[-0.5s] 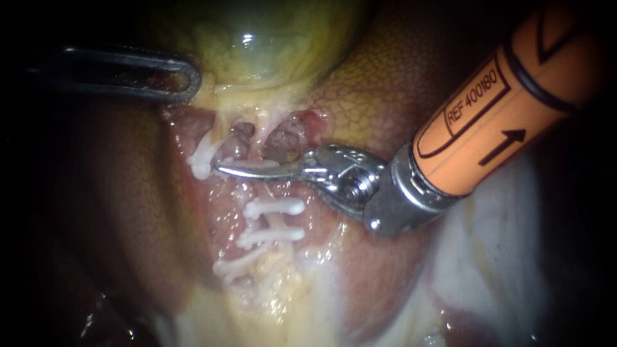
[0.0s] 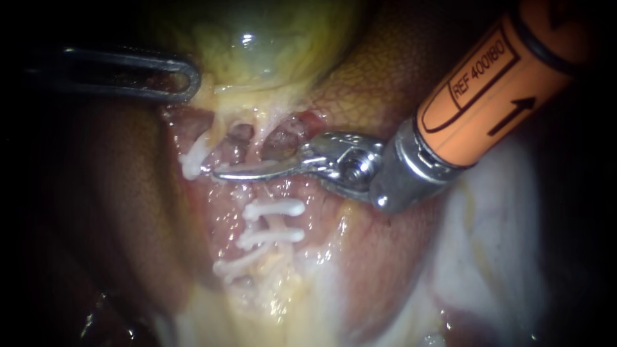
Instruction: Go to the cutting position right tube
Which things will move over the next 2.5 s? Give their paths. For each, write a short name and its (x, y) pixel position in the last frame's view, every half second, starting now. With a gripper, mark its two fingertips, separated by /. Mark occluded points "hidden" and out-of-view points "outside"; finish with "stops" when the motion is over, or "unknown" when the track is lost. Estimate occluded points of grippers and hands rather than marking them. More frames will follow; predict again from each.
white surgical clip: (247, 169) (255, 178) (260, 176) (263, 175) (258, 180) (253, 185)
white surgical clip: (275, 208) (276, 224) (281, 220) (284, 218) (280, 222) (275, 226)
white surgical clip: (271, 237) (275, 246) (276, 244) (276, 244) (274, 249) (272, 254)
right gripper: (205, 174)/(221, 165) (228, 206)/(237, 184) (230, 219)/(235, 189) (230, 232)/(228, 196) (226, 247)/(206, 206) (221, 263)/(183, 216)

